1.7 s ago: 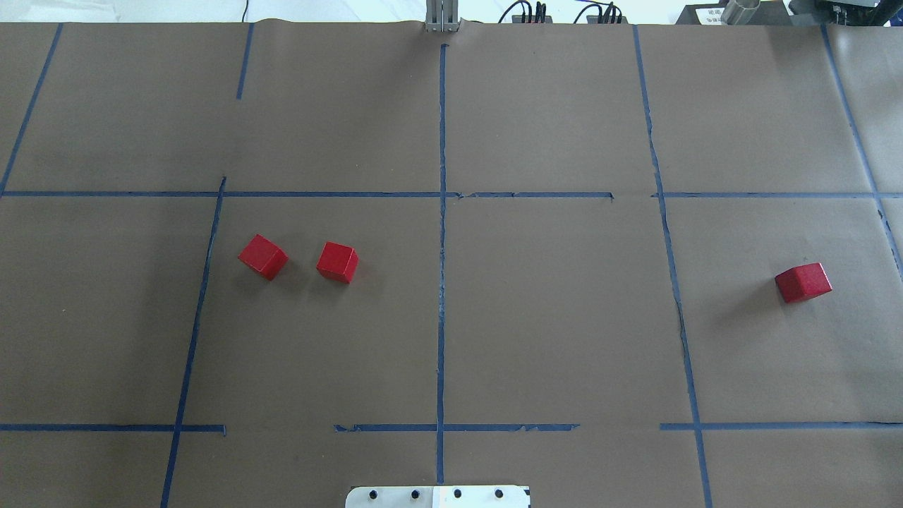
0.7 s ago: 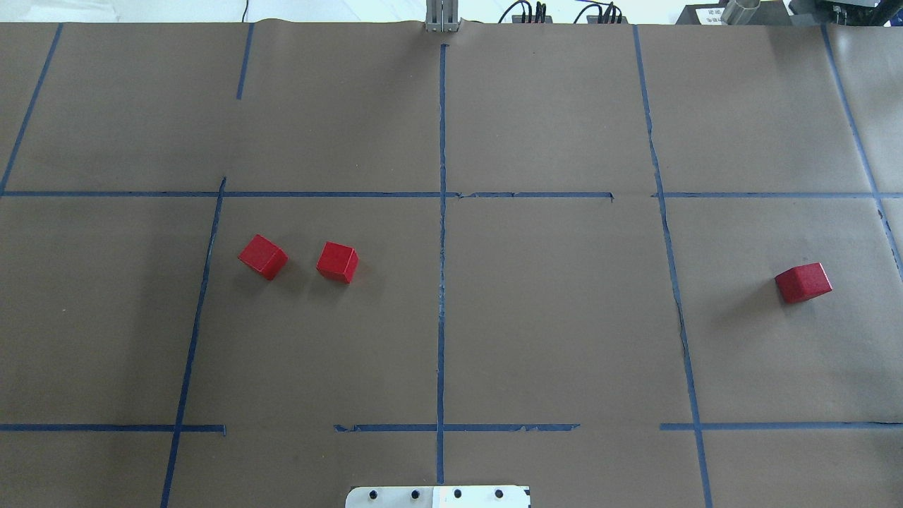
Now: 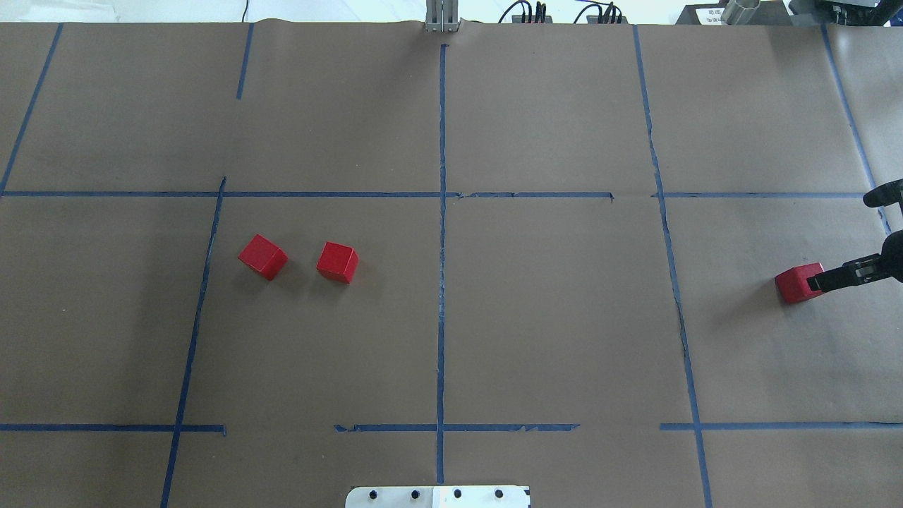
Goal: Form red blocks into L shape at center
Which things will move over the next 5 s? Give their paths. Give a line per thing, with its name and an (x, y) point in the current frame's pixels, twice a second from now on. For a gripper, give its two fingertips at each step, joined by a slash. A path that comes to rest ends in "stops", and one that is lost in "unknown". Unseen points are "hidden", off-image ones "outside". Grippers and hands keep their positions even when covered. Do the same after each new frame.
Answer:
red cube: (803, 282) (803, 282) (803, 282) (775, 269) (728, 246) (633, 260) (533, 277) (449, 293) (442, 303) stops
robot's right gripper: (808, 285)/(854, 270) (785, 287)/(830, 275) (777, 289)/(821, 278) (775, 285)/(801, 279) (714, 253)/(743, 248) (553, 240)/(585, 241) (462, 259)/(493, 261) (429, 296)/(460, 298) (422, 309)/(452, 311) (410, 306)/(460, 309) (426, 257)/(482, 258)

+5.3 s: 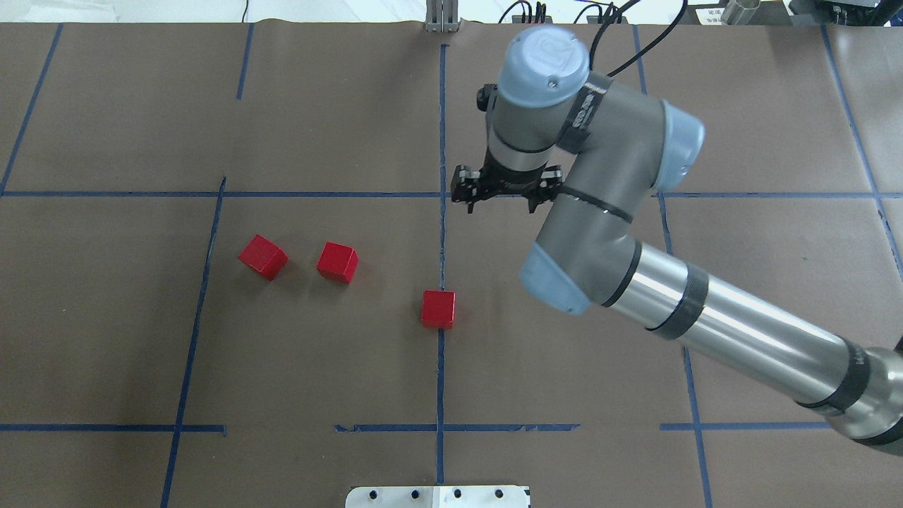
red cube: (337, 262) (337, 262) (337, 262) (337, 262) (337, 262) (337, 262) (337, 262) (339, 261) (342, 259) (360, 249) (402, 250)
robot's left gripper: outside outside outside (101, 189)/(143, 206) (237, 225)/(286, 240) (295, 255)/(348, 266) (309, 257)/(361, 264) (315, 256)/(366, 264) (327, 262)/(361, 268) (349, 247)/(379, 250) (394, 240)/(424, 240)
robot's right gripper: (471, 212)/(527, 211) (623, 156)/(674, 144) (832, 156)/(878, 135) outside outside stops

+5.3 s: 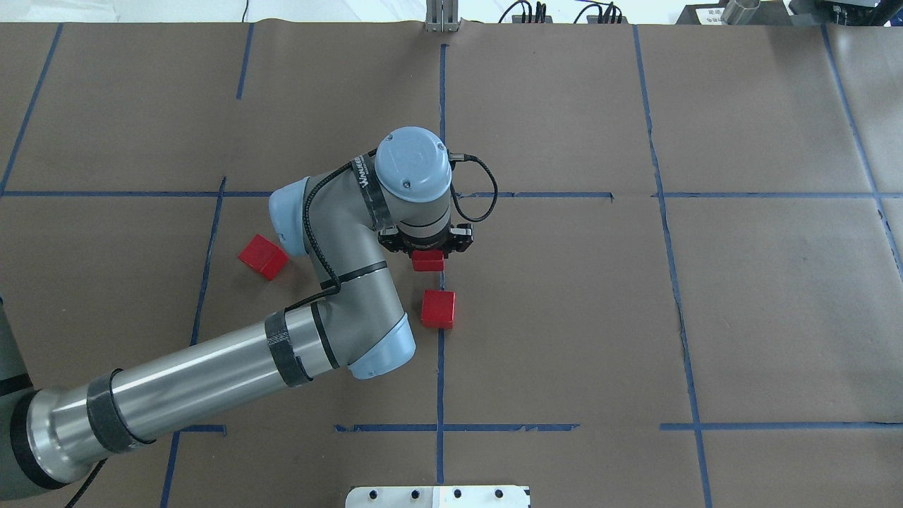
red cube: (427, 254) (433, 264) (439, 273) stops
robot's left gripper: (416, 253)/(446, 254) (427, 272)/(457, 274) (427, 277)/(457, 279) (428, 280)/(457, 281) (427, 280)/(457, 282) (428, 280)/(457, 282) (428, 280)/(457, 282) (428, 280)/(458, 282) (426, 280)/(460, 281) (419, 274)/(469, 276) (400, 232)/(453, 231)

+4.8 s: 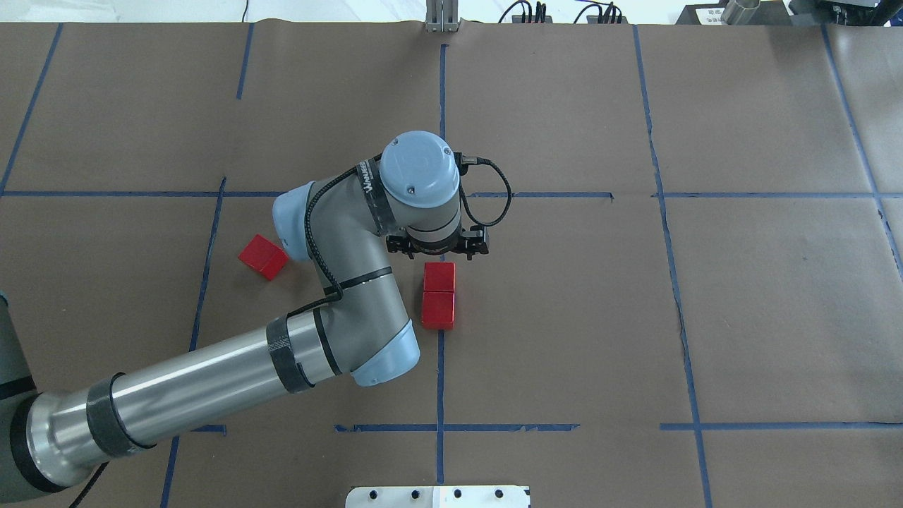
red cube: (262, 257) (262, 257) (262, 257) (262, 257) (263, 257) (268, 257) (287, 252) (319, 240) (339, 235) (373, 247) (389, 260)
robot's left gripper: (416, 254)/(468, 255) (352, 213)/(405, 214) (268, 208)/(317, 221) (244, 225)/(290, 241) (251, 238)/(295, 256) (254, 250)/(296, 266) (277, 246)/(308, 253) (301, 244)/(333, 231) (329, 249)/(342, 218) (369, 263)/(374, 232) (390, 286)/(394, 256)

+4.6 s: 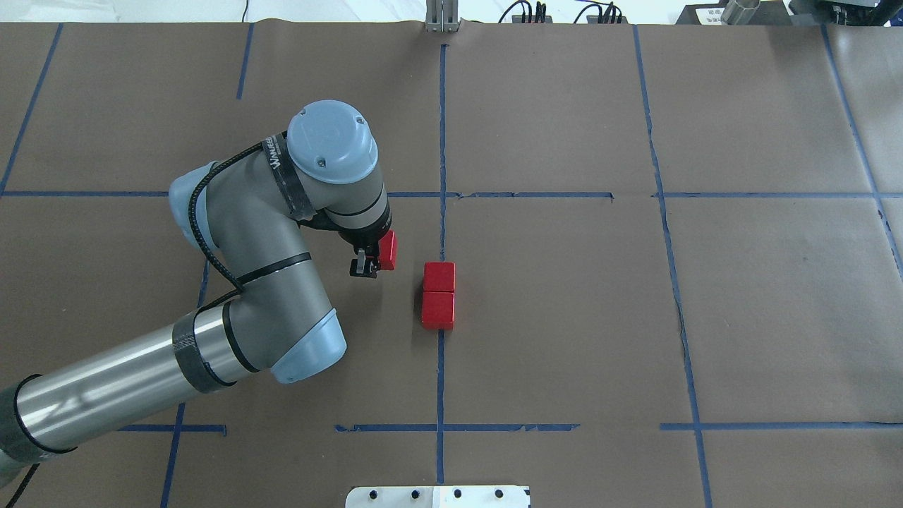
red cube: (380, 250) (392, 262) (404, 275) stops
robot's left gripper: (375, 267)/(380, 236) (392, 291)/(396, 261) (406, 297)/(410, 267) (409, 296)/(413, 266) (407, 296)/(411, 267) (409, 295)/(412, 265) (410, 293)/(413, 263) (409, 295)/(412, 265) (406, 304)/(413, 257) (399, 295)/(410, 244) (330, 285)/(362, 236)

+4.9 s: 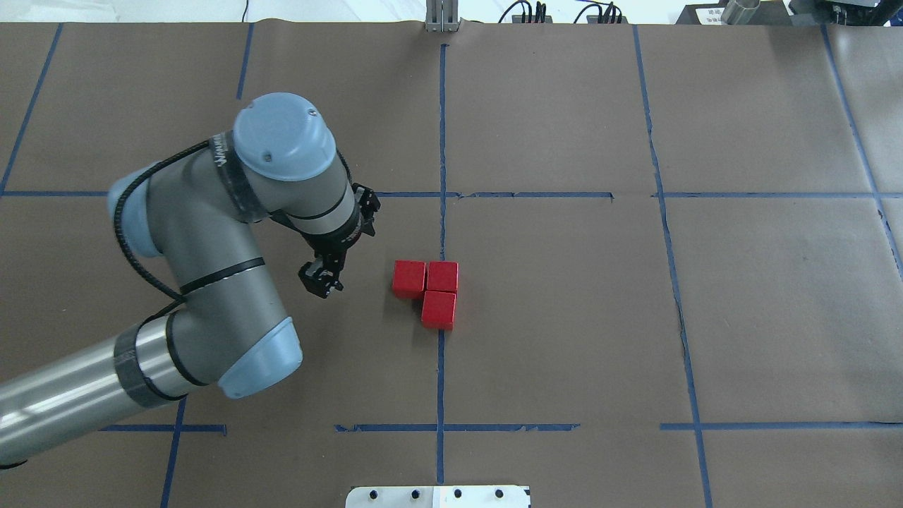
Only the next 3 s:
robot's left gripper: (341, 285)/(370, 236) (223, 274)/(277, 243) (75, 229)/(138, 230) outside outside stops

